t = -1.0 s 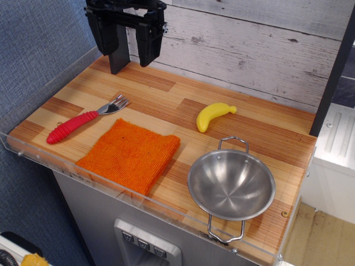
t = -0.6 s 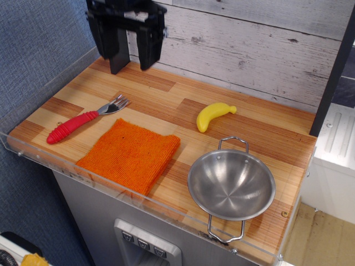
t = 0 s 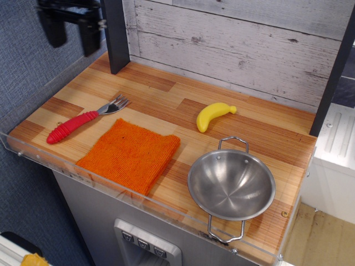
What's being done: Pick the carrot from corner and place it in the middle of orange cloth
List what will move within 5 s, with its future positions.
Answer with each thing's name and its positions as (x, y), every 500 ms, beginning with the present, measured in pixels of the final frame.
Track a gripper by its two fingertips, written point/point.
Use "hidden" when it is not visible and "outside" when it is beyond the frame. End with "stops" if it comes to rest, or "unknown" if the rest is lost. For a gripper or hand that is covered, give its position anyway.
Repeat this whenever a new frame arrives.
fork with red handle: (86, 120) (86, 120) (86, 120) (86, 120) (86, 120) (88, 125) (82, 125) (74, 88) (92, 76) (132, 101) (103, 123)
black robot gripper: (57, 45)/(90, 54) (47, 74)/(76, 84) (63, 109)/(90, 122) (56, 118)/(83, 133) (54, 123)/(82, 139) (64, 131)/(82, 141) (59, 132)/(74, 139) (51, 96)/(67, 103) (68, 85)/(86, 93) (105, 110)/(125, 120) (73, 134)/(95, 144)

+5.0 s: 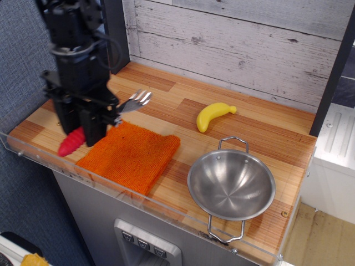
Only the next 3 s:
fork with red handle: (103, 123) (120, 143) (135, 162) (132, 146) (129, 130) (129, 127) (133, 140)
orange cloth: (131, 155) (131, 155) (131, 155) (127, 152) (124, 150) stops
black robot gripper: (73, 134)/(95, 144) (91, 153)/(112, 163) (108, 170)/(128, 181) (107, 153)/(126, 163) (106, 136)/(125, 145) (105, 132)/(126, 142) (101, 138)/(134, 154)

